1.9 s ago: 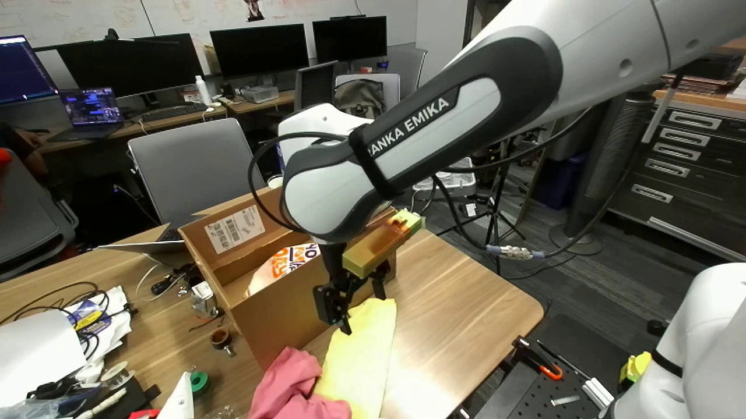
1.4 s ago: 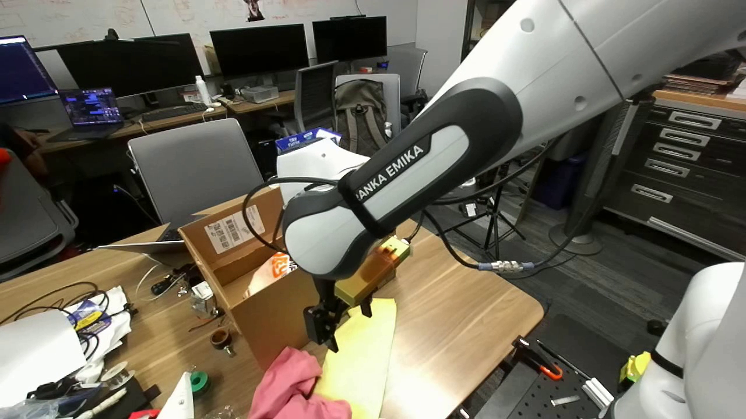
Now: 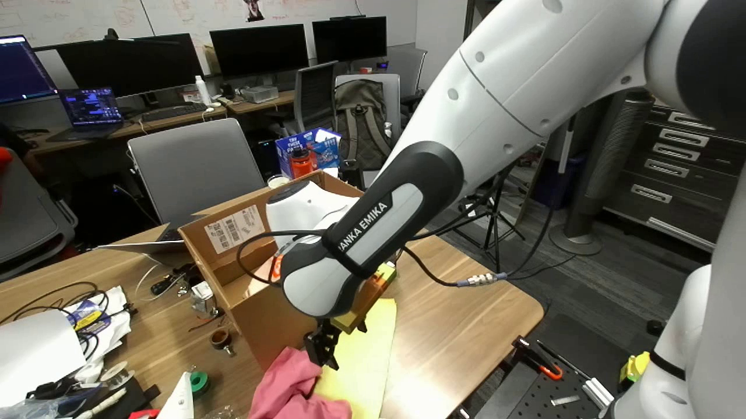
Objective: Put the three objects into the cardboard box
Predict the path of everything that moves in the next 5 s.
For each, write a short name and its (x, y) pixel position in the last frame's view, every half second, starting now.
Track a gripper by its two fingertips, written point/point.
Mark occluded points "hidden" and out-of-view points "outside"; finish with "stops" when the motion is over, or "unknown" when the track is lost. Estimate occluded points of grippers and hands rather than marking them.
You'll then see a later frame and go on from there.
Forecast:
gripper: (362, 331)/(337, 365) (347, 317)/(318, 345) (347, 336)/(319, 365) (352, 359)/(325, 394) (360, 361)/(336, 394) (353, 374)/(329, 409) (345, 404)/outside (339, 399)/outside (341, 401)/outside (344, 404)/outside (338, 413)/outside

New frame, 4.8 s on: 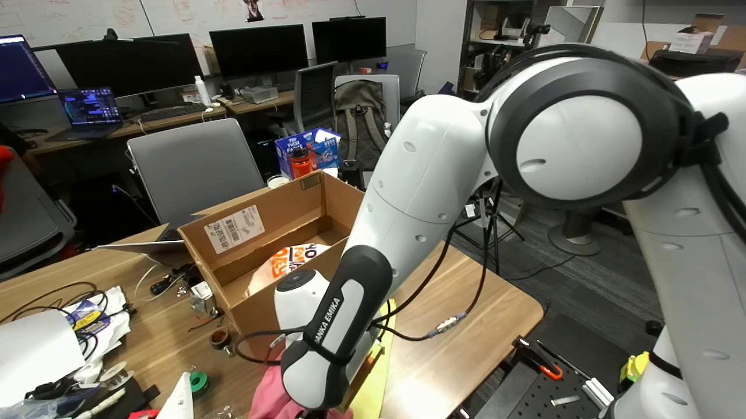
pink cloth: (295, 403) (293, 401) (292, 394) (286, 370) (277, 333) (267, 301) (248, 265) (234, 231) (234, 205) (253, 191) (281, 189)
gripper: (341, 411)/outside (330, 408)/(327, 413) (313, 374)/(311, 376) (300, 338)/(298, 340) (278, 283)/(275, 285) (258, 237)/(256, 239) (239, 189)/(236, 190) (233, 142)/(230, 143) (236, 125)/(232, 126) (263, 120)/(260, 121) (279, 124)/(276, 125)

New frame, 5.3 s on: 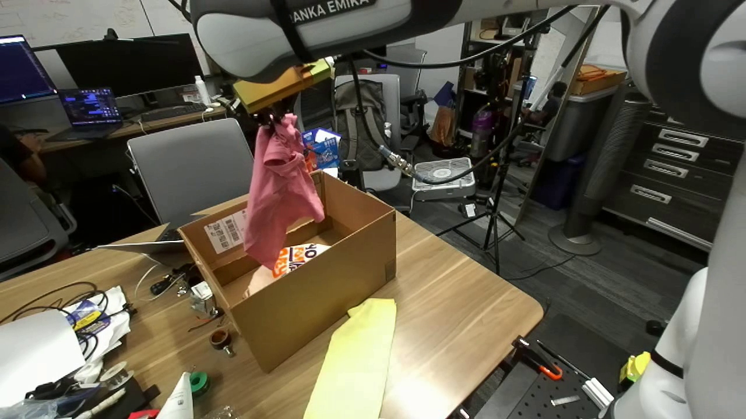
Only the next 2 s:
pink cloth: (281, 194) (307, 262) stops
gripper: (281, 129)/(276, 131) (288, 120)/(261, 133) (303, 122)/(264, 141) (322, 119)/(280, 139) (335, 116)/(291, 135)

